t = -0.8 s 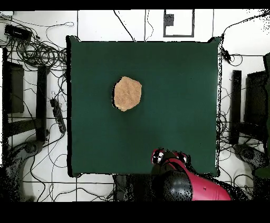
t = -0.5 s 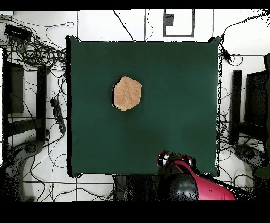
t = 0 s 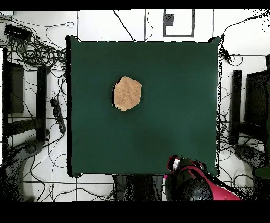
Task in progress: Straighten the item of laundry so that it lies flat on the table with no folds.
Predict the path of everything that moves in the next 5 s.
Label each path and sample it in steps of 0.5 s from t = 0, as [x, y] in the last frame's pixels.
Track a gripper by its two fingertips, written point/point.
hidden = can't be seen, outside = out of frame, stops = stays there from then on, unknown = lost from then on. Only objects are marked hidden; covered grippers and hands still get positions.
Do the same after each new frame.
gripper: [177, 155]/[187, 158] [191, 159]/[201, 163] [210, 165]/[220, 170] [214, 173]/[223, 178] [199, 174]/[208, 176] [186, 169]/[195, 169] [175, 165]/[182, 165] [165, 158]/[173, 156] [159, 148]/[168, 147] [142, 137]/[151, 135] [128, 123]/[137, 121]

